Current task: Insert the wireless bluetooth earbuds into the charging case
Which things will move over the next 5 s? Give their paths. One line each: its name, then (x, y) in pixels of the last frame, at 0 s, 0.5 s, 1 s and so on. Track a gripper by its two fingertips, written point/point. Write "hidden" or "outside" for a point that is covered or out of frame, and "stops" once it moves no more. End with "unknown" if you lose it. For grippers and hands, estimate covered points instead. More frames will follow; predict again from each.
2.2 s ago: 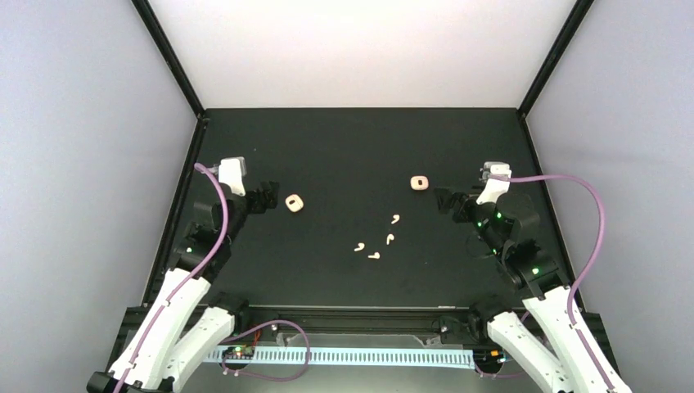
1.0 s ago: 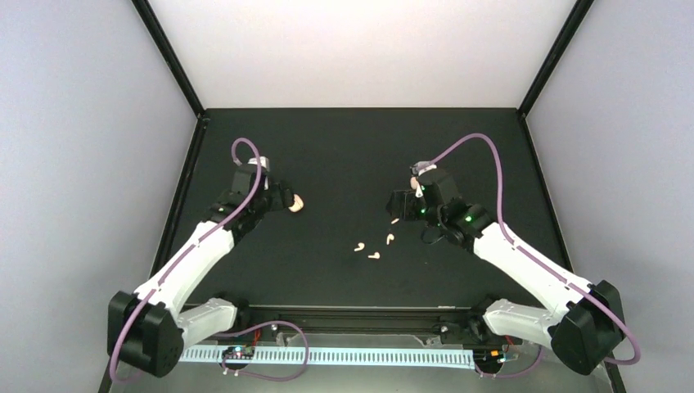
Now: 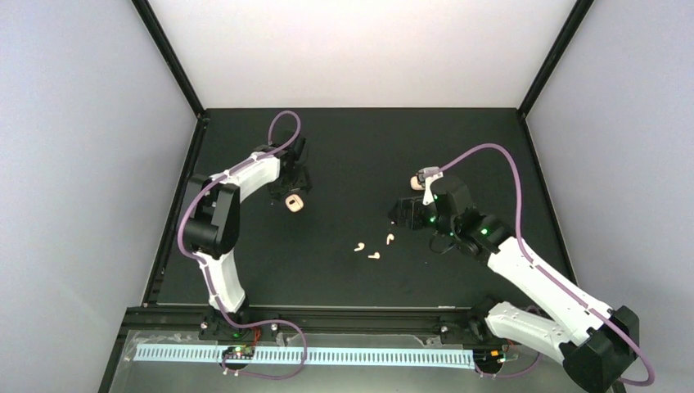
white earbud charging case: (294, 203) (294, 203) (298, 214) (315, 233) (325, 241) (325, 241) (325, 241) (329, 243) stops
left gripper: (307, 192)/(278, 202) (305, 196)/(282, 203) (307, 207)/(288, 212) (324, 226)/(305, 229) (340, 234)/(315, 237) (337, 239)/(318, 237) (338, 250)/(320, 238) (341, 254)/(323, 239) (342, 256)/(326, 240) (340, 254)/(327, 240) (342, 249)/(329, 238)
right gripper: (395, 205)/(389, 219) (397, 207)/(391, 221) (397, 209)/(391, 223) (396, 217)/(392, 231) (396, 223)/(393, 236) (397, 226)/(393, 239) stops

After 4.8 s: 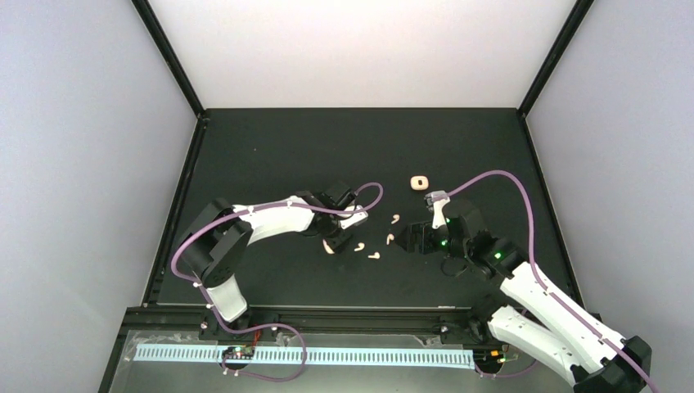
white earbud charging case: (332, 244) (332, 244) (332, 244) hidden (333, 245) (334, 245) (334, 245) hidden hidden (338, 229) (342, 232)
left gripper: (340, 251)/(329, 240) (345, 244)/(331, 234) (348, 243)/(333, 233) (345, 256)/(328, 247) (345, 250)/(325, 244) (348, 249)/(327, 243) (349, 252)/(327, 245) (343, 256)/(326, 247) (335, 254)/(328, 247) (338, 222)/(344, 240) (342, 223)/(346, 243)
right gripper: (398, 229)/(394, 242) (397, 226)/(393, 240) (397, 226)/(393, 240) (397, 226)/(394, 240) (398, 227)/(394, 241) (398, 228)/(395, 241) (398, 228)/(395, 241) (398, 228)/(395, 241) (395, 225)/(391, 238) (375, 214)/(368, 223) (357, 212)/(351, 221)

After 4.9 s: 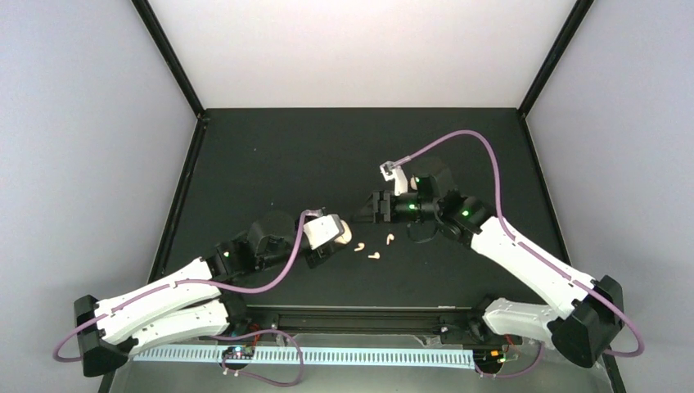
white earbud charging case: (342, 232) (344, 233) (345, 233) (347, 231) (356, 215) (377, 216) (385, 225) stops
left gripper: (342, 223)/(346, 243) (345, 224)/(348, 244) (346, 225)/(348, 244) (343, 225)/(347, 244) (330, 225)/(341, 244) (350, 224)/(356, 251) (370, 222)/(372, 245) (375, 223)/(378, 241) (376, 224)/(380, 240) (375, 225)/(381, 243) (373, 226)/(373, 245)
right gripper: (358, 212)/(351, 220) (349, 213)/(346, 224) (347, 215)/(345, 226) (348, 215)/(346, 226) (356, 207)/(349, 216) (381, 209)/(369, 218) (391, 216)/(377, 228) stops

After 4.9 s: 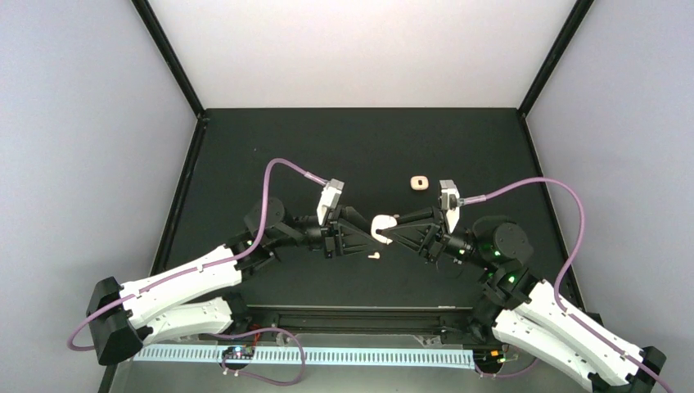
left gripper: (373, 226)/(373, 245) (373, 225)/(375, 244) (373, 224)/(380, 242) (373, 224)/(382, 241) (373, 224)/(377, 242) (375, 222)/(381, 241) (376, 221)/(384, 237) (376, 222)/(382, 234) (372, 220)/(378, 232) stops

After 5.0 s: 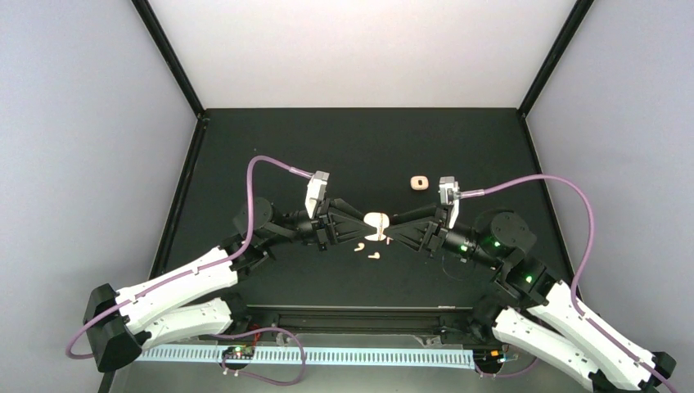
white earbud charging case: (376, 227) (374, 228) (370, 229) (369, 229) (369, 229) (372, 230) (372, 230) (374, 232) (379, 235) (391, 234) (401, 226)
left gripper: (371, 219)/(377, 230) (368, 221)/(374, 232) (362, 221)/(369, 233) (362, 222)/(368, 234) (362, 223)/(368, 235) (364, 223)/(371, 235) (365, 223)/(371, 235) (366, 223)/(372, 236) (371, 224)/(372, 241) (375, 222)/(370, 247) (362, 218)/(363, 247)
right gripper: (390, 217)/(384, 231) (395, 217)/(389, 228) (393, 218)/(387, 231) (389, 215)/(384, 228) (386, 213)/(381, 226) (385, 216)/(379, 229) (386, 216)/(380, 228) (388, 217)/(381, 227) (391, 216)/(386, 226) (398, 217)/(395, 227) (407, 210)/(406, 221)

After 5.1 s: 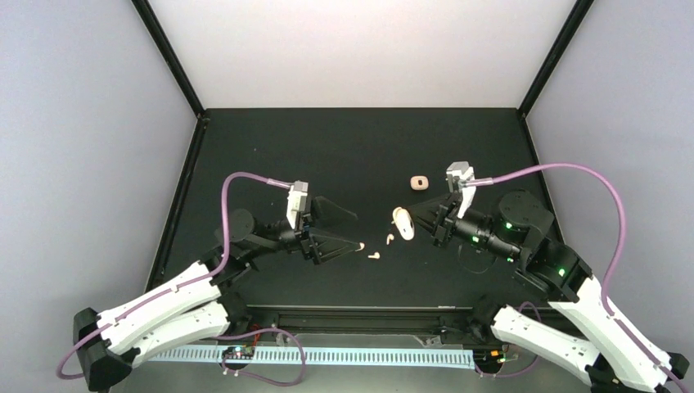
white earbud charging case: (403, 224) (407, 217) (409, 219) (411, 223) (411, 226) (409, 225) (407, 224) (395, 225) (363, 227) (331, 229) (318, 236)
left gripper: (357, 217)/(361, 246) (370, 195)/(384, 219) (386, 209)/(392, 227) (403, 219)/(406, 235) (407, 221)/(409, 235) (406, 220)/(409, 233) (402, 219)/(407, 234) (390, 220)/(395, 235) (355, 224)/(363, 238) (320, 227)/(331, 242) (308, 235)/(318, 249)
right gripper: (409, 207)/(410, 218) (417, 205)/(419, 222) (420, 207)/(423, 225) (424, 213)/(426, 232) (424, 215)/(426, 234) (421, 213)/(423, 233) (420, 213)/(422, 232) (417, 214)/(417, 233) (408, 219)/(404, 234) (400, 224)/(391, 235) (391, 217)/(383, 226)

